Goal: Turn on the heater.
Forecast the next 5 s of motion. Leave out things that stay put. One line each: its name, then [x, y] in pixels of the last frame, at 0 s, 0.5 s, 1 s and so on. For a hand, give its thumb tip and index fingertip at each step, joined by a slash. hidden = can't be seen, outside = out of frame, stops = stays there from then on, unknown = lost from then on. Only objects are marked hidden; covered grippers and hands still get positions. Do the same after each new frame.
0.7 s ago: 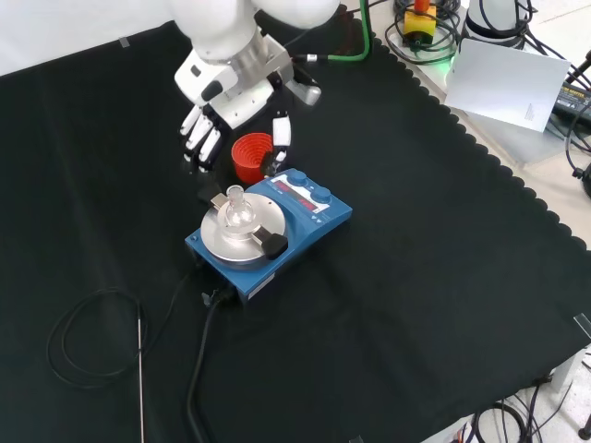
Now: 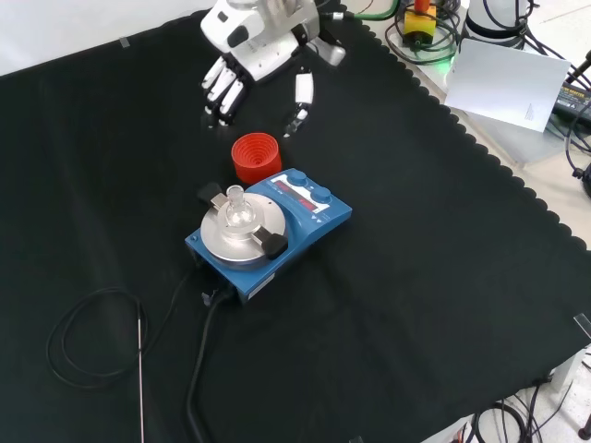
white five-fingered robot hand: [287, 136]/[223, 126] [313, 124]/[253, 116] [338, 112]/[283, 106] [349, 108]/[300, 107] [349, 107]/[303, 111] [347, 105]/[306, 114] [345, 104]/[309, 123] [352, 110]/[311, 135] [359, 122]/[319, 151] [366, 134]/[328, 167] [365, 143]/[328, 178]

